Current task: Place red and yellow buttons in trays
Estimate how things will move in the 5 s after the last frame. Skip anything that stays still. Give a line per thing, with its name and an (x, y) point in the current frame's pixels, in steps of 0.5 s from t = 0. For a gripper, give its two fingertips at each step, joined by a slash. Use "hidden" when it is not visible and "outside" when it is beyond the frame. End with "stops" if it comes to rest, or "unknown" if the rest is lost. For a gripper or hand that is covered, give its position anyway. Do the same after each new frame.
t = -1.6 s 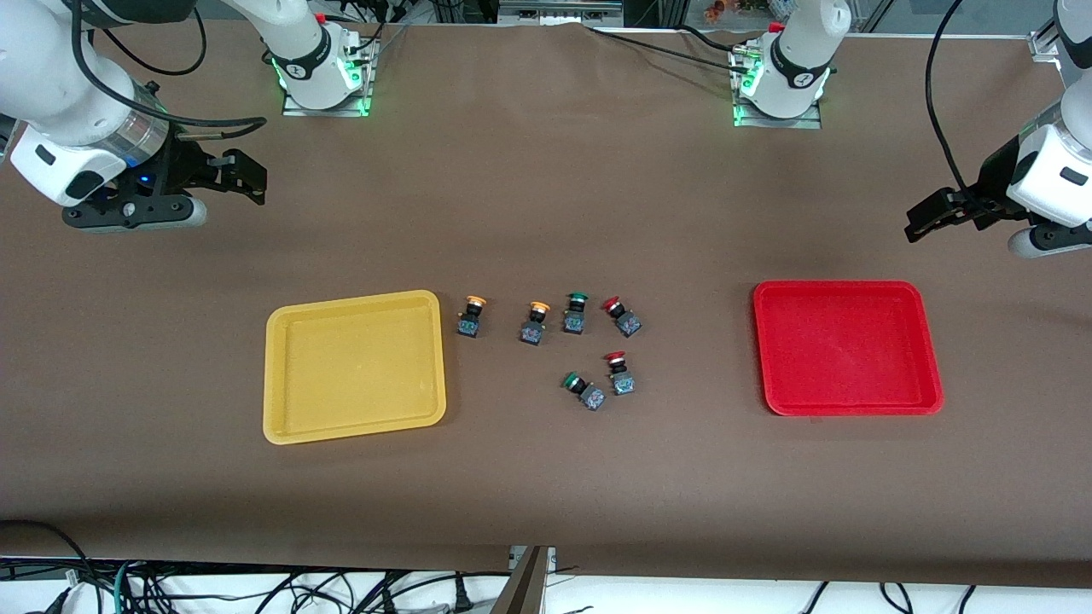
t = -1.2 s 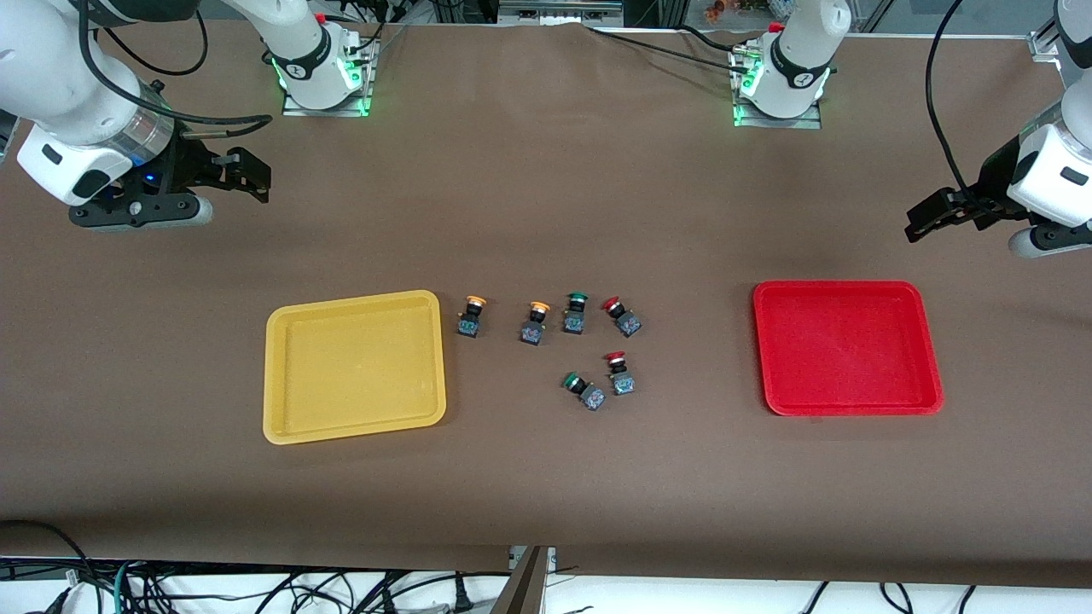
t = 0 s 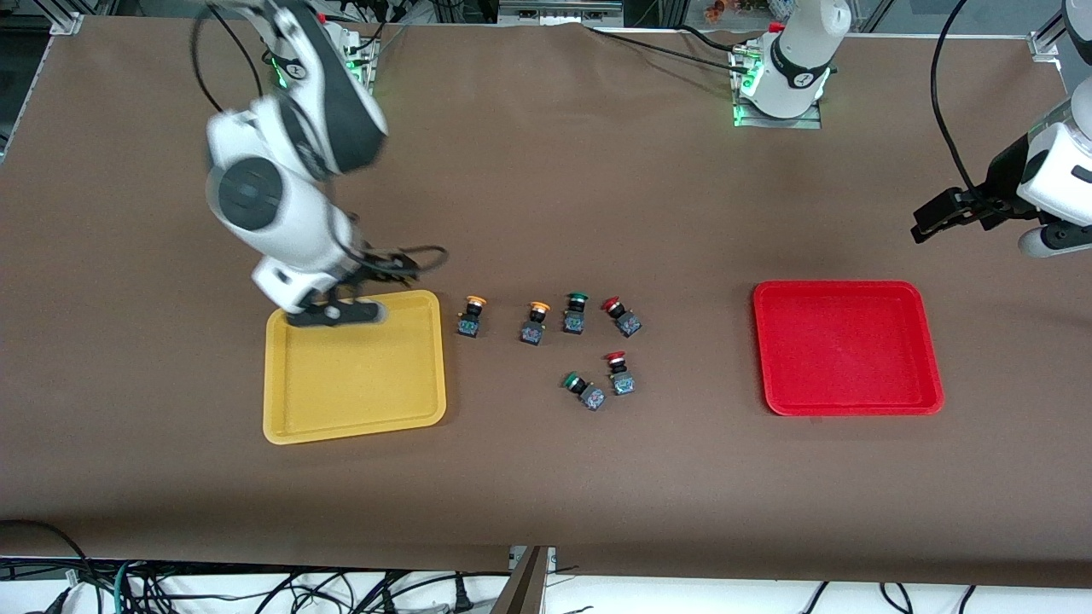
yellow-capped push button: (471, 316) hidden hidden hidden hidden (442, 319) (386, 365) hidden (379, 370) stops
robot's left gripper: (915, 237)/(978, 224) (895, 230)/(958, 220) (724, 250)/(779, 257) (558, 295)/(604, 315) (567, 306)/(610, 324) (571, 326)/(616, 337) (588, 338)/(633, 348) (599, 361)/(642, 370) (610, 373)/(630, 377) (693, 348)/(716, 353) (808, 359)/(830, 369)
robot's right gripper: (348, 285)/(402, 282) (417, 326)/(461, 341) (457, 309)/(497, 327) (455, 311)/(495, 326) (460, 316)/(483, 323) (427, 324)/(449, 328) (355, 356)/(392, 357) (401, 333)/(445, 341) (473, 310)/(513, 326) (503, 307)/(540, 325) (517, 304)/(549, 320)

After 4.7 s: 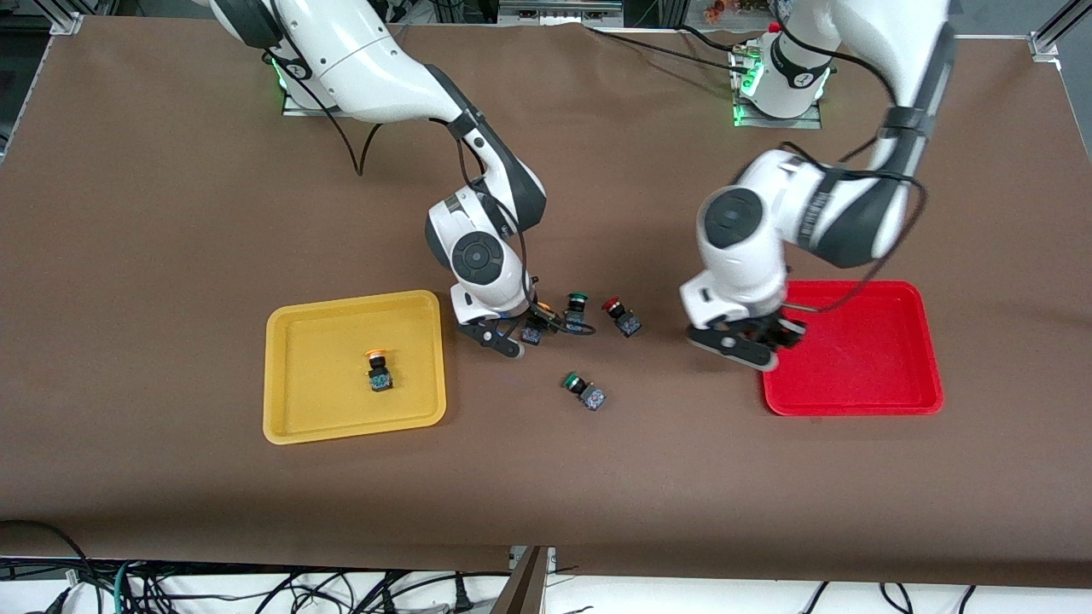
yellow-capped push button: (534, 322) (531, 323) (483, 326) (435, 329) (406, 331) stops
red-capped push button: (623, 317) (623, 317) (623, 317) (623, 317) (623, 317) hidden hidden hidden (822, 373) (837, 382) (845, 382)
robot's left gripper: (755, 338)/(778, 347) (797, 364)/(817, 374) (771, 353)/(816, 377) (653, 305)/(700, 320) (593, 313)/(637, 311) (600, 315)/(636, 308) (618, 319)/(638, 314) (743, 341)/(768, 344) (805, 364)/(827, 373) (780, 352)/(830, 375) (767, 297)/(823, 319)
robot's right gripper: (511, 306)/(547, 324) (520, 309)/(540, 319) (457, 315)/(475, 320) (397, 329)/(421, 334) (375, 330)/(423, 339) (336, 317)/(390, 324) (248, 263)/(308, 264) (231, 257)/(291, 256) (219, 260)/(280, 259) (212, 259)/(273, 257) (210, 257)/(271, 255)

